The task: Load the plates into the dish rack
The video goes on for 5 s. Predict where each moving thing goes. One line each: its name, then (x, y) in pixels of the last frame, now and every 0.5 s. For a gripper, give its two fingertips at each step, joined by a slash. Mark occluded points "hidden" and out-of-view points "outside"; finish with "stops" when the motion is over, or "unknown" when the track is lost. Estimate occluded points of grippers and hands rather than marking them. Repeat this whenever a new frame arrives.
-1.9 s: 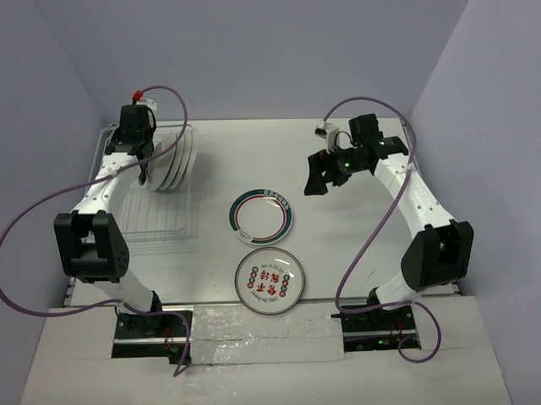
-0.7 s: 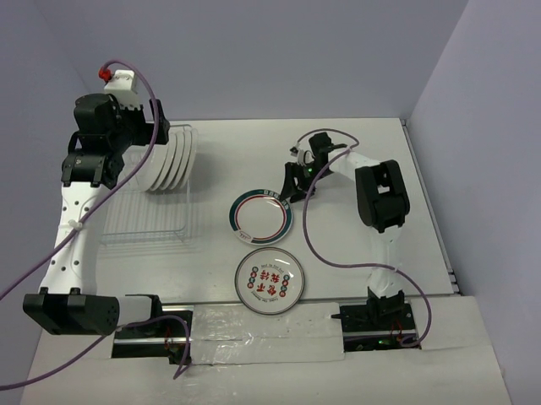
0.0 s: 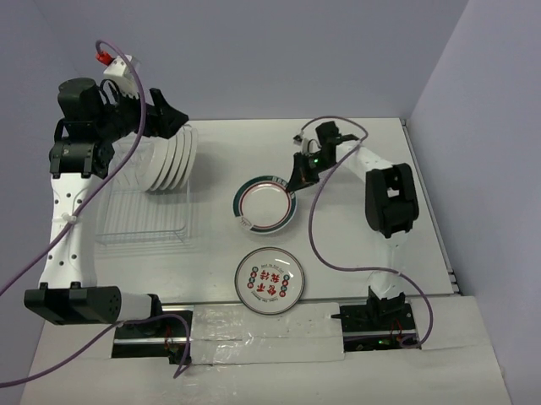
white plate with green and red rim: (265, 204) (272, 192) (274, 187) (274, 188) (262, 178) (193, 137) (119, 118) (112, 132) (125, 142) (130, 153) (131, 157)
robot's left gripper: (162, 110)/(188, 116) (212, 131)/(225, 130) (232, 148)/(242, 147) (243, 172)/(251, 172) (250, 184)/(250, 184) (161, 125)/(161, 125) (80, 120)/(80, 120) (88, 136)/(88, 136) (107, 138)/(107, 138) (113, 148)/(114, 149) (122, 146)/(144, 148)
robot's right gripper: (287, 191)/(287, 191) (299, 173)/(299, 173) (300, 173)/(300, 173) (300, 173)/(300, 173) (298, 174)/(302, 174) (296, 169)/(310, 168) (293, 172)/(310, 169) (295, 175)/(312, 168) (296, 176)/(314, 168) (296, 179)/(315, 171) (296, 194)/(314, 188)

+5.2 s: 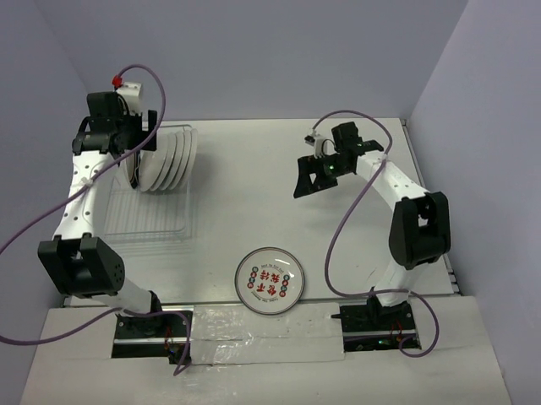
white plate with green and red rim: (131, 158) (131, 158) (131, 158) (131, 158) (131, 158) (131, 158) (131, 158) (131, 158) (133, 159) (144, 163) (144, 163)
white plate with red characters: (270, 280) (270, 280) (270, 280) (270, 233) (266, 192) (256, 182) (209, 149) (102, 97) (107, 129) (125, 137) (120, 146)
robot's left gripper: (124, 137)/(155, 140) (138, 128)/(167, 131) (143, 134)/(171, 137) (151, 136)/(177, 139) (208, 153)/(224, 163) (231, 183)/(238, 188) (184, 152)/(184, 152) (82, 115)/(82, 115) (93, 136)/(93, 136) (109, 142)/(109, 142) (98, 149)/(98, 149)
robot's right gripper: (294, 196)/(310, 191) (279, 219)/(290, 215) (274, 251)/(281, 246) (276, 248)/(276, 248) (292, 173)/(292, 173) (286, 171)/(286, 171) (278, 168)/(292, 159) stops

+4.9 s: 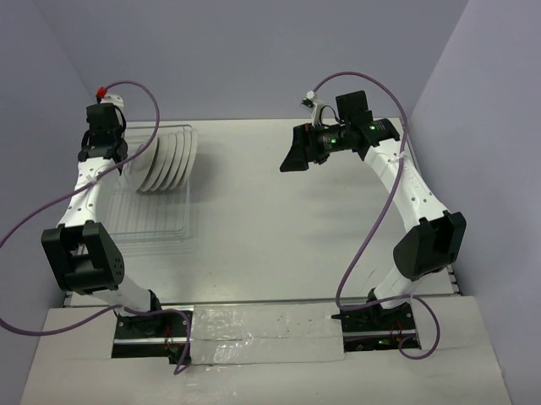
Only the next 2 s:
white plate with red characters: (118, 144) (123, 150) (131, 158) (135, 163) (135, 163)
robot's left gripper: (98, 145)/(98, 145) (102, 151)/(102, 151) (113, 162)/(113, 162) (133, 149)/(164, 153) (150, 133)/(180, 136)
robot's right gripper: (281, 168)/(296, 161) (281, 169)/(296, 163) (283, 170)/(298, 164) (285, 169)/(300, 163) (327, 153)/(352, 152)

